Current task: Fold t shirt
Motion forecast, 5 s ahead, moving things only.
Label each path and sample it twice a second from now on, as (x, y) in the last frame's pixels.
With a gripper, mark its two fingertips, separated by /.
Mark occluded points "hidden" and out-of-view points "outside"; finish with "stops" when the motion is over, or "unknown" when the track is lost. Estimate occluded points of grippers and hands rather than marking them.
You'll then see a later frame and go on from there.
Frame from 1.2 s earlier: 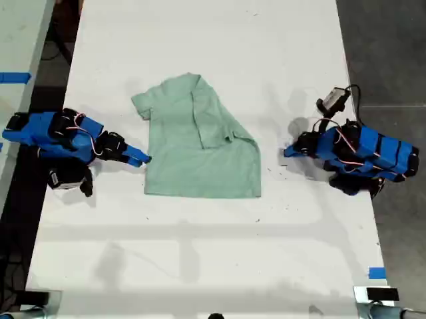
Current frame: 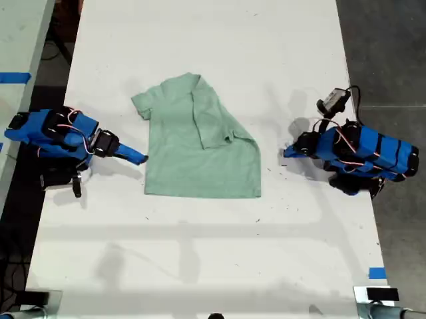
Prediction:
robot's left gripper: (143, 162)/(145, 161) (146, 146)/(147, 146) (137, 90)/(149, 89) (141, 94)/(145, 93) (181, 100)/(186, 99) (160, 85)/(160, 85) (152, 146)/(152, 146) stops

